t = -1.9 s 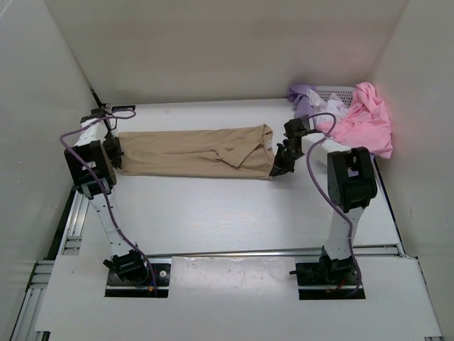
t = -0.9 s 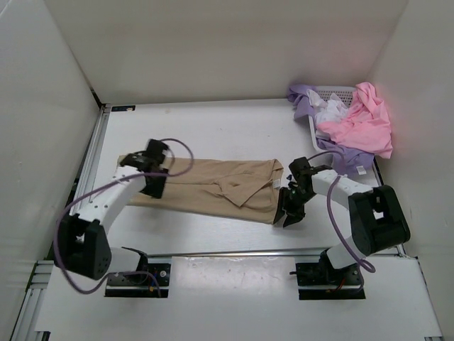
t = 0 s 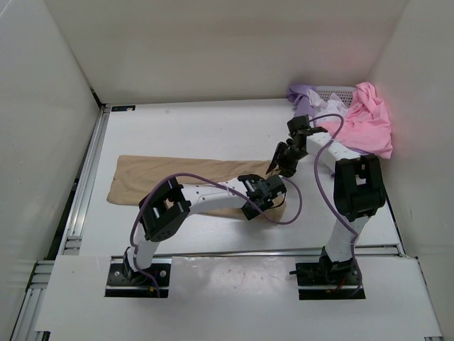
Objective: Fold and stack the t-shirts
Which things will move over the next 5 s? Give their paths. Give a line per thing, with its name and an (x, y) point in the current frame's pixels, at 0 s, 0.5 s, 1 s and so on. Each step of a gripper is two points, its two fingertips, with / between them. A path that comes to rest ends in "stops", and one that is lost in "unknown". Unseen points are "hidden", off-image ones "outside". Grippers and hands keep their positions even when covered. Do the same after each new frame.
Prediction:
robot's left gripper: (237, 195)/(246, 211) (235, 196)/(240, 205) (231, 198)/(238, 209) (231, 199)/(231, 200) (236, 193)/(244, 204) (236, 200)/(241, 206) (238, 199)/(238, 199) (230, 183)/(230, 183) (224, 177)/(225, 179) (212, 152)/(214, 155) (149, 159)/(168, 165)
robot's right gripper: (268, 173)/(276, 178) (264, 177)/(271, 180) (266, 179)/(271, 182) (269, 183)/(269, 183) (267, 180)/(267, 180) (268, 180)/(268, 180) (268, 178)/(268, 178) (266, 158)/(266, 158) (266, 163)/(266, 163) (263, 153)/(270, 156) (266, 183)/(284, 187)

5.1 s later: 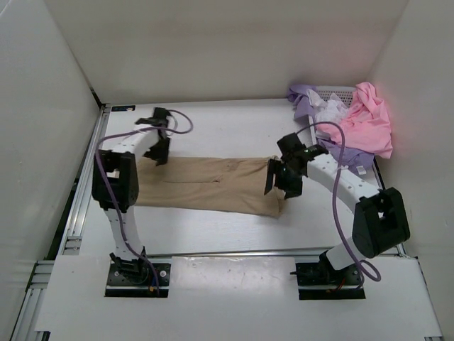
tan t-shirt: (201, 184) (201, 184) (194, 171) (192, 163) (192, 163) (201, 163) (225, 163) (231, 163) (230, 164) (231, 167) (232, 171)
robot's left gripper: (136, 160)/(156, 164) (107, 159)/(127, 159) (96, 182)/(118, 179) (105, 198)/(127, 194) (108, 199)/(130, 194) (112, 194)/(134, 190) (154, 193)/(175, 200) (176, 179)/(195, 186) (185, 209)/(200, 215) (202, 226)/(202, 226) (196, 216)/(206, 225)
robot's right gripper: (266, 193)/(284, 197) (269, 206)/(276, 209) (261, 145)/(261, 145) (257, 135)/(265, 143) (218, 155)/(222, 162) (233, 166)/(233, 166) (257, 152)/(265, 158) (255, 217)/(266, 219) (242, 221)/(247, 223) (253, 232)/(253, 232) (253, 237)/(265, 236)

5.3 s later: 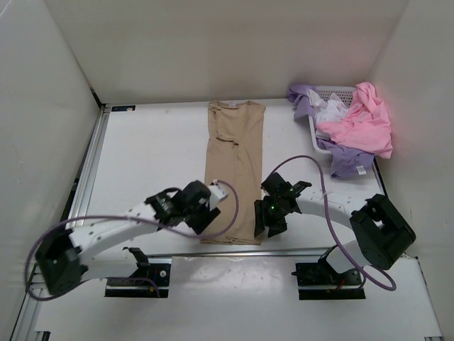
tan t-shirt: (233, 173) (233, 173) (233, 173) (233, 173) (233, 173) (233, 172) (235, 155) (235, 148) stops
robot's left gripper: (196, 213)/(206, 225) (194, 236)/(202, 252) (202, 227)/(211, 242) (199, 232)/(207, 248) (199, 235)/(205, 245) (204, 237)/(204, 237) (205, 187)/(205, 187) (208, 154)/(208, 154) (210, 149)/(210, 149) (198, 131)/(212, 135) (194, 175)/(209, 182)
robot's right gripper: (255, 235)/(267, 235) (259, 235)/(272, 236) (259, 235)/(271, 237) (258, 236)/(270, 237) (256, 241)/(263, 241) (259, 238)/(259, 238) (257, 183)/(257, 183) (260, 149)/(260, 149) (261, 149)/(261, 149) (262, 139)/(267, 142) (268, 175)/(271, 176)

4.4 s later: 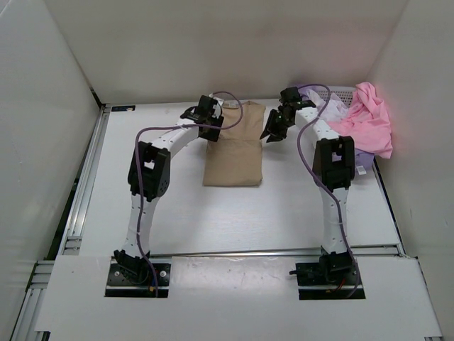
tan t-shirt: (235, 144) (235, 144) (235, 144) (235, 145) (233, 147) (231, 149) (229, 156) (228, 176) (228, 180) (229, 176) (230, 170)
robot's left gripper: (200, 134)/(213, 138) (192, 169)/(208, 176) (194, 174)/(209, 181) (203, 181)/(209, 184) (207, 187)/(207, 187) (208, 190)/(208, 190) (206, 194)/(206, 194) (191, 212)/(191, 212) (190, 192)/(190, 192) (200, 159)/(200, 159) (204, 148)/(204, 148)
robot's right gripper: (261, 139)/(266, 141) (268, 170)/(272, 172) (260, 181)/(266, 184) (259, 181)/(259, 181) (259, 189)/(267, 192) (253, 188)/(260, 191) (257, 192)/(257, 192) (256, 214)/(256, 214) (258, 194)/(258, 194) (261, 171)/(261, 171) (260, 159)/(260, 159)

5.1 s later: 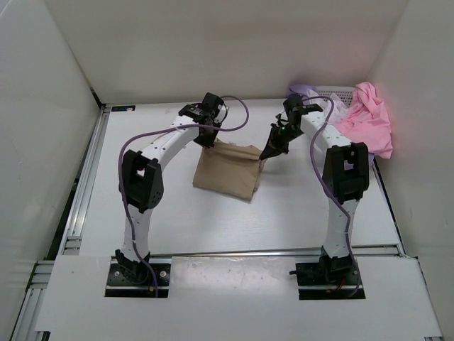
tan t-shirt: (230, 169) (235, 162) (235, 162) (231, 160) (228, 157) (227, 157) (212, 154) (163, 146) (137, 140) stops
robot's left gripper: (205, 146)/(205, 147) (200, 123)/(216, 128) (195, 141)/(212, 144) (177, 152)/(195, 154) (163, 156)/(182, 157) (192, 158)/(208, 159) (196, 157)/(196, 157) (134, 143)/(134, 143) (108, 137)/(108, 137) (89, 128)/(105, 125) (129, 139)/(138, 139)
robot's right gripper: (261, 158)/(261, 158) (267, 141)/(272, 145) (261, 156)/(271, 161) (259, 153)/(259, 153) (250, 153)/(256, 155) (264, 143)/(275, 147) (284, 128)/(297, 131) (287, 131)/(300, 134) (288, 136)/(301, 139) (284, 138)/(297, 140) (280, 148)/(293, 150)

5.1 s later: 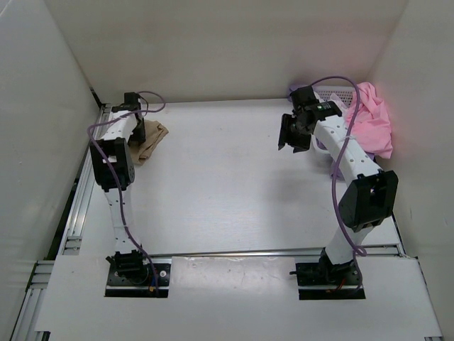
tan t-shirt: (135, 139) (133, 130) (133, 120) stops
pink t-shirt: (362, 124) (362, 124) (362, 124) (362, 124) (362, 125) (329, 143) (265, 176) (202, 208) (195, 211) stops
robot's left gripper: (129, 144)/(138, 144) (129, 134)/(140, 134) (127, 122)/(142, 121) (122, 119)/(140, 117) (142, 107)/(164, 107) (142, 126)/(163, 128) (126, 136)/(149, 136) (116, 142)/(140, 141) (155, 178)/(176, 185) (170, 207)/(186, 220) (179, 222)/(181, 223)
robot's right gripper: (280, 148)/(293, 151) (279, 148)/(292, 150) (278, 146)/(291, 149) (307, 117)/(323, 123) (354, 121)/(366, 128) (368, 123)/(368, 123) (320, 53)/(320, 53) (269, 109)/(284, 115) (249, 178)/(265, 180) (264, 179)/(277, 185) (263, 177)/(274, 182)

